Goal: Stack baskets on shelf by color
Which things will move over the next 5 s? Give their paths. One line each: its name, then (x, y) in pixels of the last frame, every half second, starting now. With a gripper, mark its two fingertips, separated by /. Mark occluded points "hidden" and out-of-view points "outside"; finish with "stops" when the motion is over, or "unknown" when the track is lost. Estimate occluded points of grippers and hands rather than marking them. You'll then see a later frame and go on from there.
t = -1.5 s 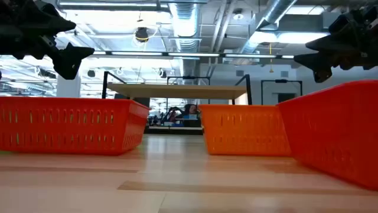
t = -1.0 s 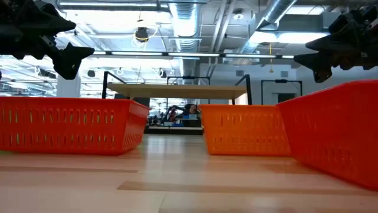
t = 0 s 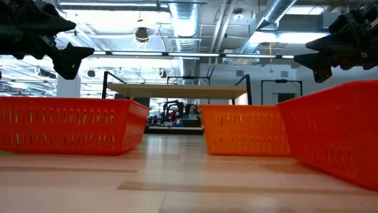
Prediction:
red plastic basket: (67, 125) (67, 125) (67, 125) (67, 125) (67, 125) (67, 125) (67, 125) (67, 125) (67, 125) (69, 122) (76, 102)
robot's left gripper: (92, 51)/(74, 28) (92, 51)/(74, 28) (95, 55)/(84, 28) (101, 66)/(103, 42) (105, 6)/outside (103, 22)/outside (109, 17)/outside (66, 75)/(19, 54) (79, 115)/(47, 114) (71, 111)/(69, 111) (83, 85)/(82, 85)
robot's right gripper: (307, 47)/(296, 61) (307, 47)/(296, 61) (307, 47)/(296, 61) (306, 37)/(297, 58) (304, 38)/(298, 61) (304, 38)/(298, 61) (304, 40)/(298, 63) stops

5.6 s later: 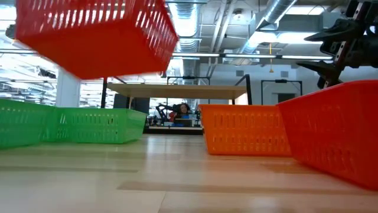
red plastic basket: (97, 31) (144, 15) (135, 54) (135, 69) (135, 73) (139, 74) stops
robot's left gripper: outside outside (156, 48)/(156, 48) (155, 66)/(155, 66) (155, 74)/(155, 74) (157, 74)/(160, 74) (152, 71)/(165, 71) (177, 36)/(189, 28) (215, 4)/outside (226, 29)/(237, 10) outside

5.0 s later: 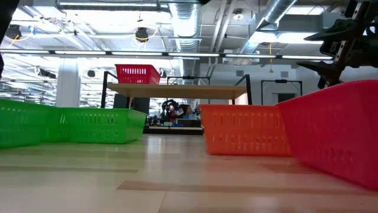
red plastic basket: (348, 134) (348, 134) (348, 134) (348, 134) (348, 134) (348, 134) (348, 134) (341, 138) (312, 132) (316, 33) hidden
robot's left gripper: outside outside outside outside outside outside outside (376, 147)/outside outside outside outside
robot's right gripper: (305, 43)/(299, 66) (305, 43)/(299, 66) (309, 39)/(302, 63) (324, 29)/(312, 56) (330, 26)/(316, 54) stops

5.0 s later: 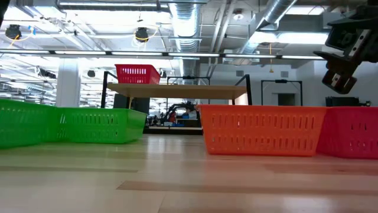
red plastic basket: hidden hidden (135, 41) (142, 57) (143, 61) (143, 61) (143, 60) (142, 58) (139, 63) (139, 66) (140, 70)
robot's left gripper: outside outside (155, 39)/(155, 39) (162, 61)/(162, 61) (162, 61)/(162, 61) (162, 60)/(162, 60) (162, 59)/(162, 59) (161, 56)/(161, 56) (159, 62)/(159, 62) (159, 65)/(159, 65) (155, 64)/(163, 66)
robot's right gripper: (329, 28)/(316, 56) (323, 31)/(312, 58) (312, 38)/(304, 62) stops

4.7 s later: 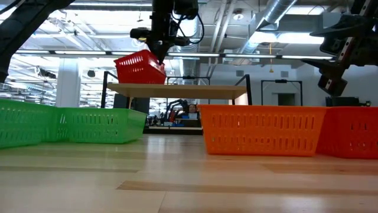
robot's left gripper: (158, 65)/(160, 65) (159, 58)/(170, 59) (185, 73)/(185, 73) (166, 82)/(167, 82) (164, 82)/(164, 82) (191, 55)/(193, 54) (276, 11)/outside outside outside (361, 101)/outside (353, 111)/outside
robot's right gripper: (311, 38)/(303, 63) (311, 38)/(303, 63) (309, 39)/(302, 64) (309, 40)/(302, 64) (309, 40)/(302, 64) (309, 40)/(302, 64) (309, 42)/(302, 66) (308, 46)/(302, 70) (316, 44)/(308, 70) (320, 42)/(310, 68) (320, 42)/(310, 68)

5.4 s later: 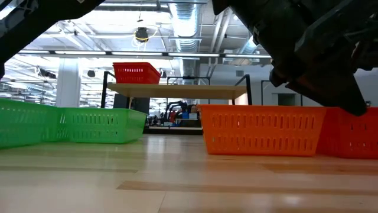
red plastic basket with label: (360, 132) (364, 126) (364, 88) (314, 28) (211, 0) (162, 15) (159, 51) (150, 41) (116, 42) (132, 47) (145, 51)
robot's left gripper: (356, 114)/(368, 115) (364, 114)/(364, 114) outside outside outside outside (167, 38)/(167, 38) (153, 24)/(153, 24) (121, 26)/(121, 26) (151, 39)/(151, 39) (151, 34)/(151, 34)
robot's right gripper: (320, 42)/(310, 68) (320, 42)/(310, 68) (321, 42)/(311, 68) (321, 42)/(311, 68) (316, 44)/(308, 69) (303, 51)/(298, 74) stops

